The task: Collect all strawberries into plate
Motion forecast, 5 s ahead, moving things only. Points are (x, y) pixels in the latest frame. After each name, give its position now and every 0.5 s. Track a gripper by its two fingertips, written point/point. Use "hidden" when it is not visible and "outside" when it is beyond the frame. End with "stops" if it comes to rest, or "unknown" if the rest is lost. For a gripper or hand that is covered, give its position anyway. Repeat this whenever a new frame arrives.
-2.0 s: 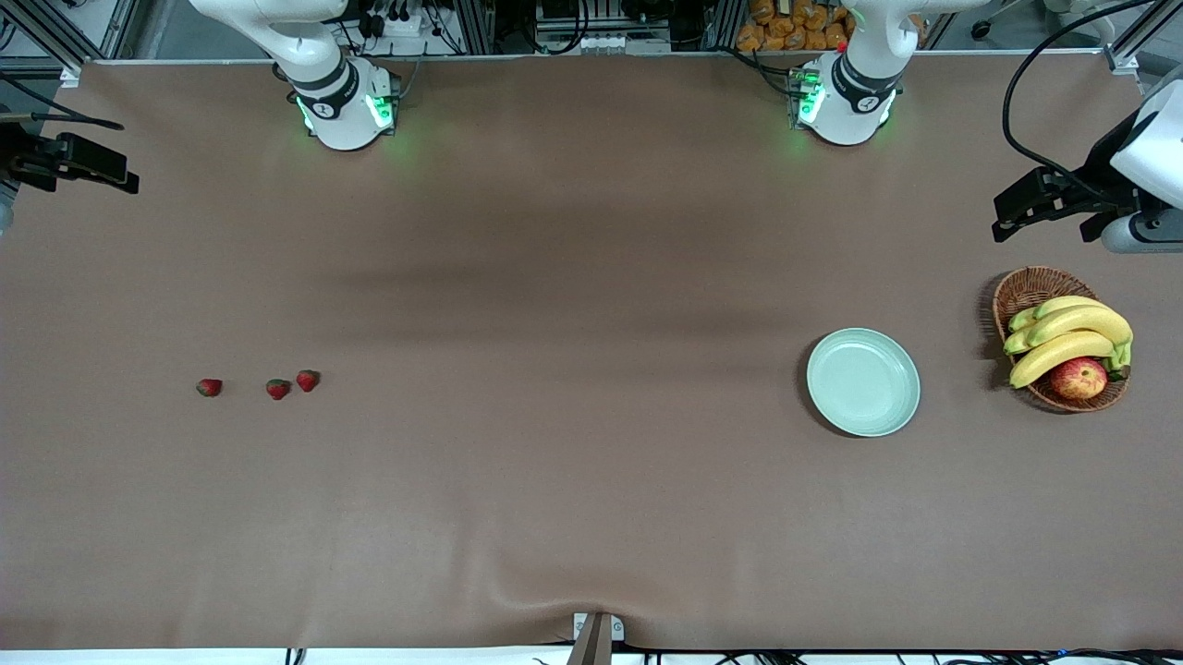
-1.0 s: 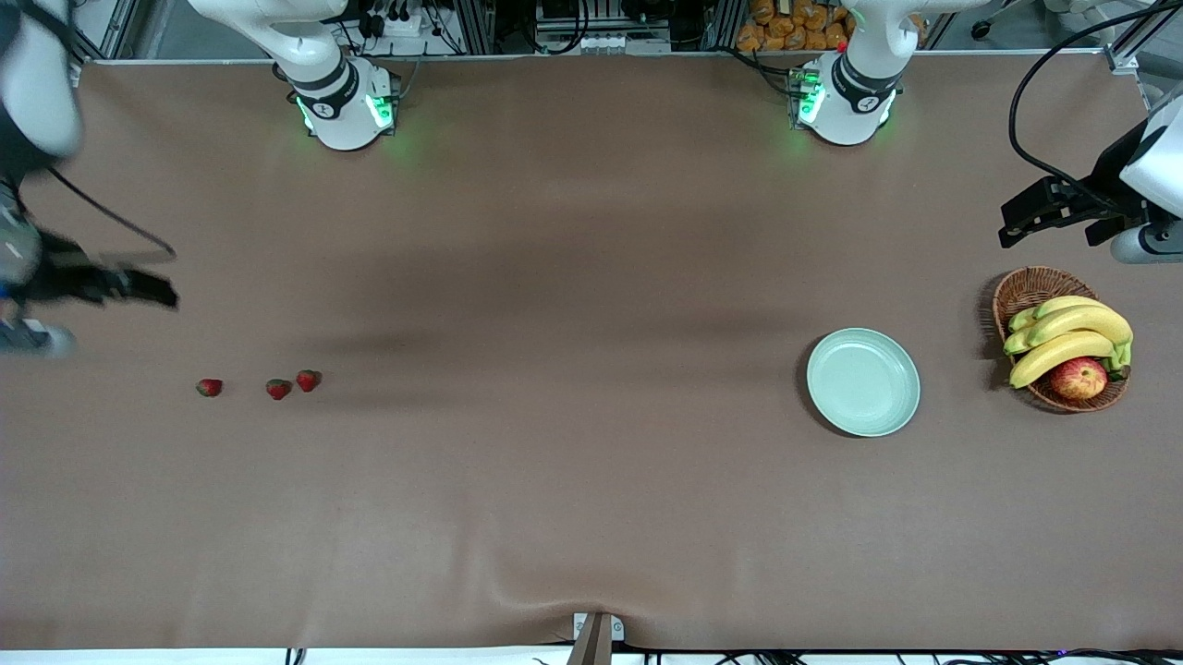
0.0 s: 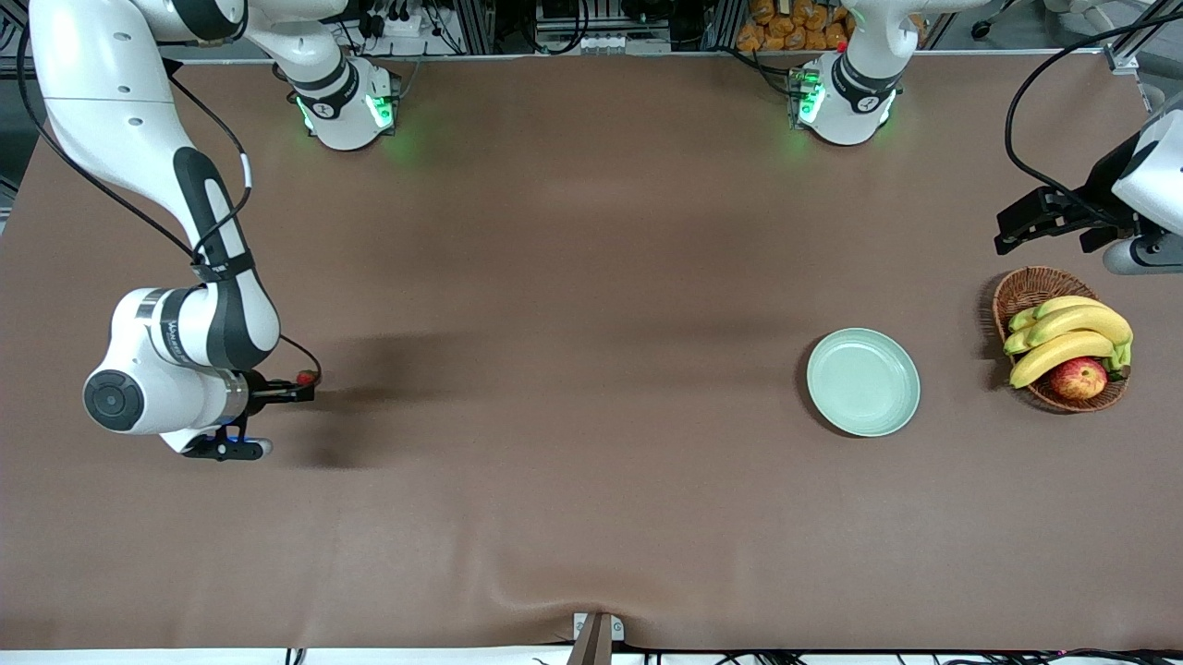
red strawberry: (307, 381) (307, 381) (307, 381) (307, 381) (307, 384) hidden (573, 361) (605, 346) stops
robot's left gripper: (1001, 249)/(1079, 246) (997, 250)/(1075, 247) (991, 251)/(1068, 249) (983, 260)/(1060, 258) (971, 260)/(1047, 256) stops
robot's right gripper: (268, 389)/(310, 391) (283, 382)/(317, 392) (286, 376)/(317, 390) (295, 373)/(316, 383) (300, 389)/(314, 395) (435, 386)/(450, 391) (573, 357)/(588, 359) (598, 342)/(616, 343) (578, 347)/(619, 352) (443, 399)/(488, 413) (318, 413)/(365, 416)

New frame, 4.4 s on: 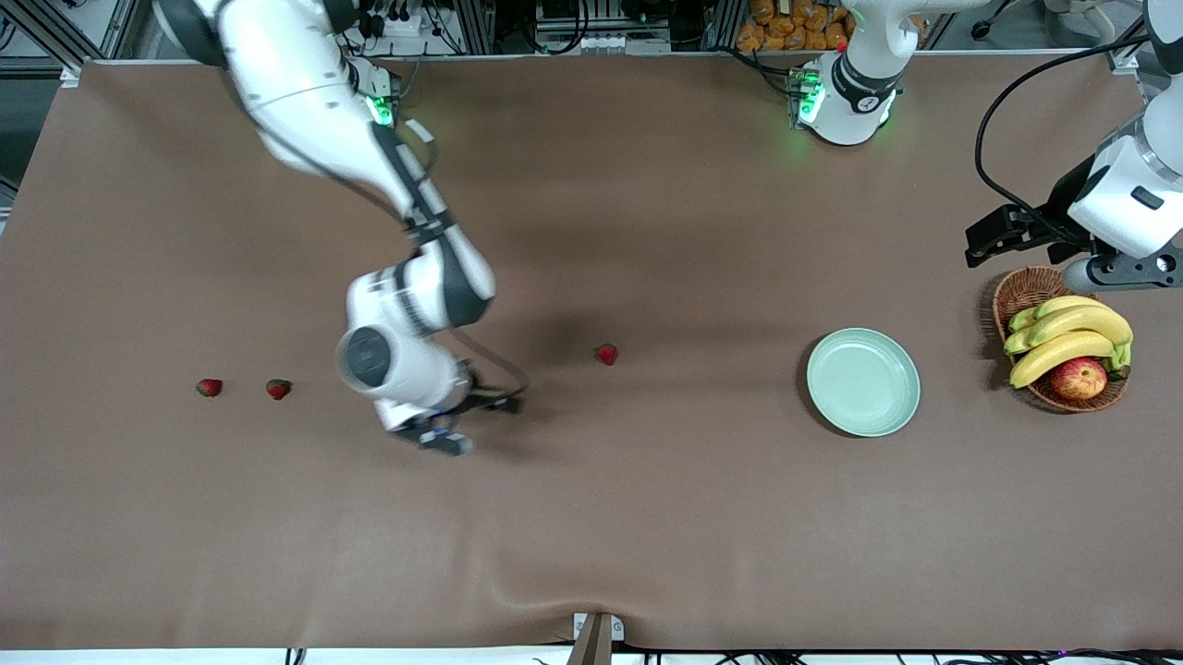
robot's left gripper: (972, 261)/(1047, 257) (972, 265)/(1047, 261) (974, 269)/(1050, 265) (995, 272)/(1070, 265) (997, 271)/(1072, 264) (898, 289)/(970, 286) (690, 338)/(750, 331) (598, 351)/(648, 340) (594, 363)/(635, 354) (594, 358)/(626, 350) (600, 360)/(615, 357)
robot's right gripper: (469, 394)/(513, 407) (333, 412)/(380, 417) (258, 406)/(307, 402) (256, 390)/(296, 386) (274, 386)/(290, 384) (306, 405)/(321, 404) (363, 395)/(378, 394) (363, 394)/(378, 394) (368, 391)/(382, 391) (413, 380)/(425, 381) (453, 378)/(465, 380)

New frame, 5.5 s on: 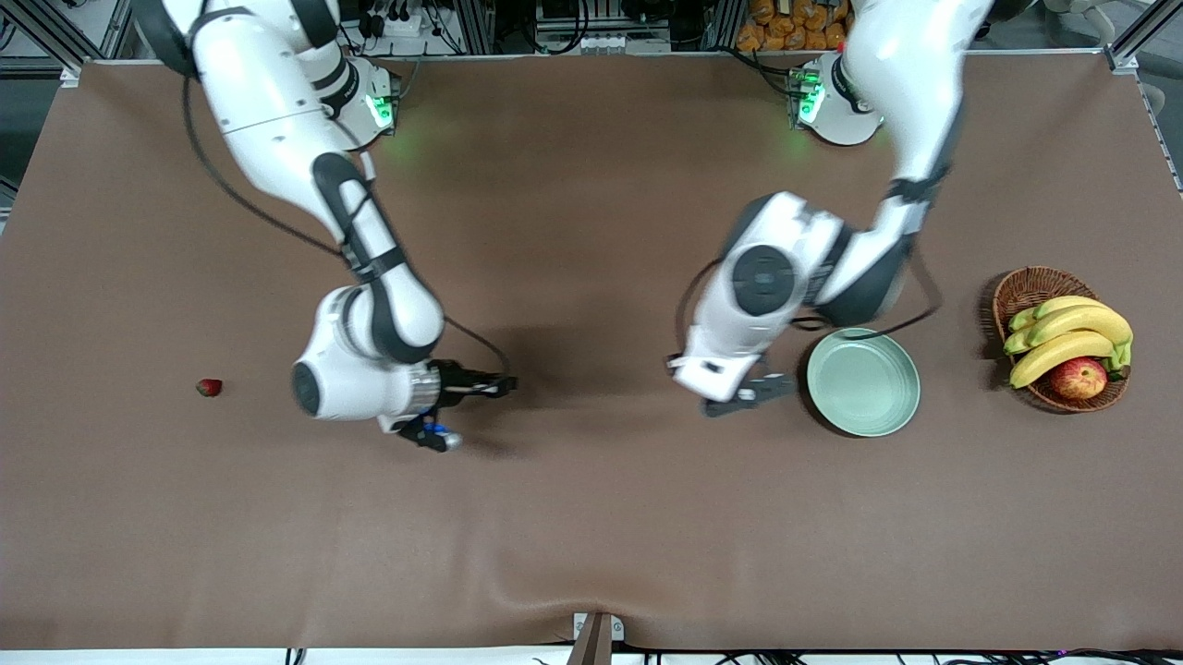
red strawberry: (209, 386) (209, 386) (209, 386) hidden hidden hidden hidden hidden hidden hidden (545, 369)
robot's left gripper: (696, 372)/(714, 366) (830, 374)/(848, 370) (845, 380)/(864, 377) (786, 379)/(837, 374) (639, 343)/(691, 342) (591, 353)/(636, 356) (574, 349)/(615, 355) (583, 353)/(613, 358) (601, 368)/(618, 370) (753, 382)/(771, 380) (852, 371)/(869, 368)
robot's right gripper: (506, 378)/(519, 381) (583, 348)/(596, 352) (579, 350)/(609, 360) (433, 383)/(476, 398) (265, 402)/(312, 401) (168, 397)/(217, 388) (175, 398)/(220, 389) (196, 395)/(212, 392) (247, 399)/(260, 397) (412, 388)/(423, 390) (557, 372)/(570, 376)

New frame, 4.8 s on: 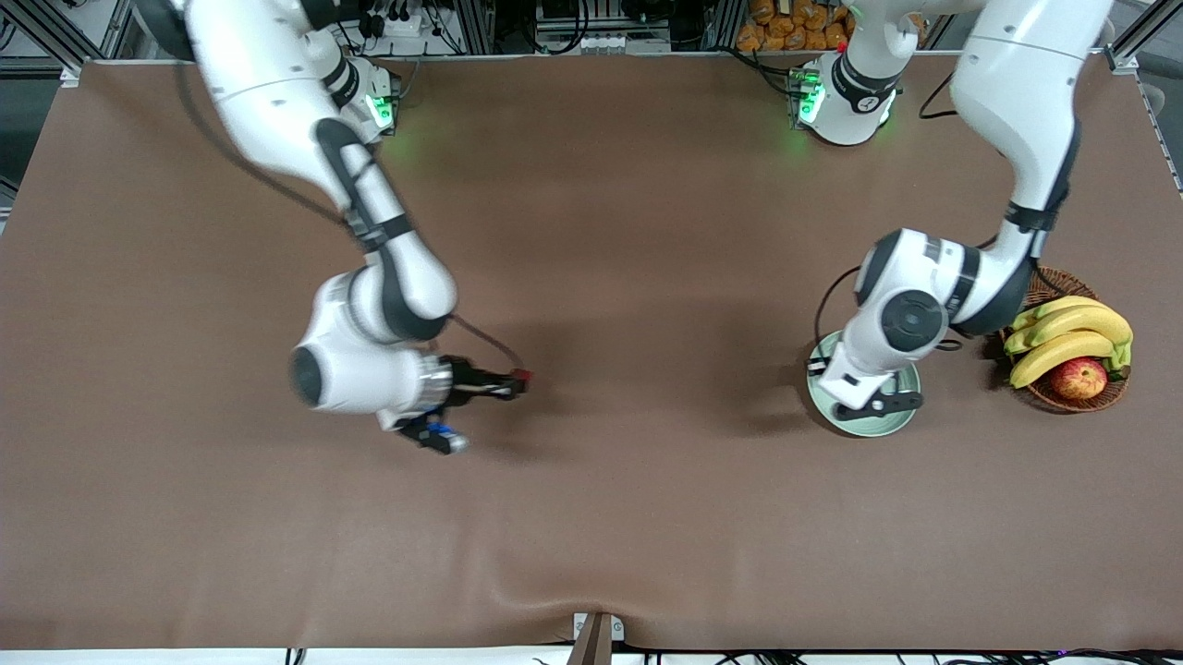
red strawberry: (519, 377) (584, 357) (603, 371) (608, 378) hidden hidden hidden hidden hidden hidden hidden
robot's left gripper: (825, 373)/(842, 370) (855, 376)/(893, 370) (747, 359)/(799, 351) (623, 337)/(672, 328) (591, 364)/(639, 360) (592, 370)/(633, 372) (593, 373)/(628, 377) (600, 377)/(618, 380) (650, 408)/(666, 409) (762, 393)/(779, 391) (845, 386)/(862, 382)
robot's right gripper: (509, 381)/(522, 385) (588, 356)/(601, 360) (571, 368)/(599, 378) (381, 346)/(431, 361) (211, 267)/(272, 282) (71, 212)/(146, 215) outside/(55, 175) outside/(65, 168) outside/(65, 165) (7, 223)/(87, 222) (41, 251)/(118, 248)

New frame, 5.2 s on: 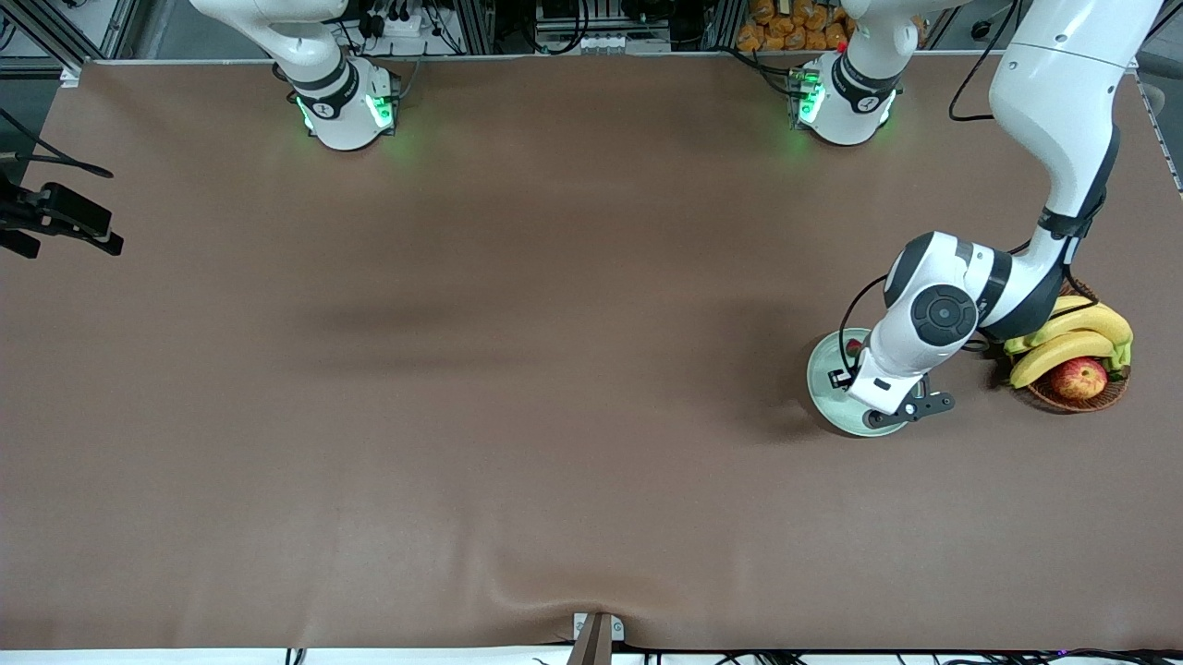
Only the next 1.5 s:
robot's left gripper: (847, 387)/(869, 381) (861, 388)/(918, 372) (892, 317)/(961, 297) (929, 276)/(1002, 264)
robot's right gripper: (42, 252)/(118, 248) (37, 242)/(116, 239) (40, 214)/(120, 211) (41, 213)/(120, 211)

